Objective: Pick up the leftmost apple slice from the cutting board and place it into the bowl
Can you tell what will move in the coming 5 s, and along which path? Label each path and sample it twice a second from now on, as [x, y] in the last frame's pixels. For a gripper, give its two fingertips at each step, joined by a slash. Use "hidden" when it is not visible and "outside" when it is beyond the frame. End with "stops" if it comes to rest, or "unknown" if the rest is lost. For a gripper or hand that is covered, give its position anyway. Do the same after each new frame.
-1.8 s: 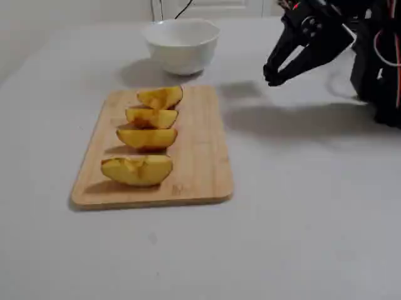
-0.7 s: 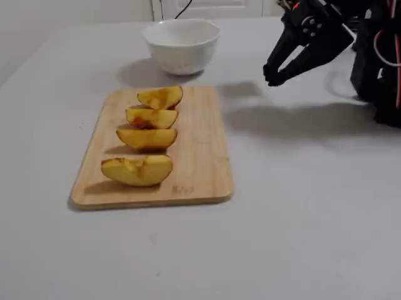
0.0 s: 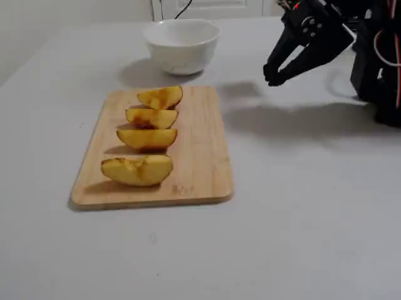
apple slice: [137, 171] [137, 171] [137, 171] [137, 171] [137, 171] [137, 171] [137, 171] [140, 163] [145, 159] hidden hidden
black gripper: [271, 84]/[266, 78] [310, 111]/[304, 107] [350, 138]/[342, 136] [341, 151]/[333, 149] [260, 143]/[253, 138] [178, 135]/[172, 128] [115, 155]/[130, 133] [133, 177]/[142, 149] [139, 177]/[147, 149] outside outside

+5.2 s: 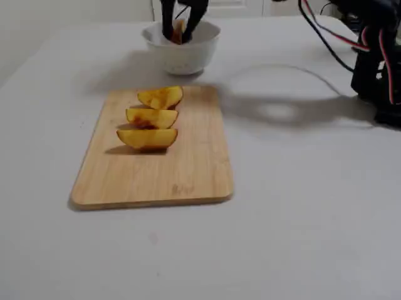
apple slice: [178, 33] [174, 45] stops
black gripper: [169, 39]/[184, 42] [170, 9]/[187, 7] outside outside outside [281, 80]/[276, 73] [281, 91]/[276, 84] stops

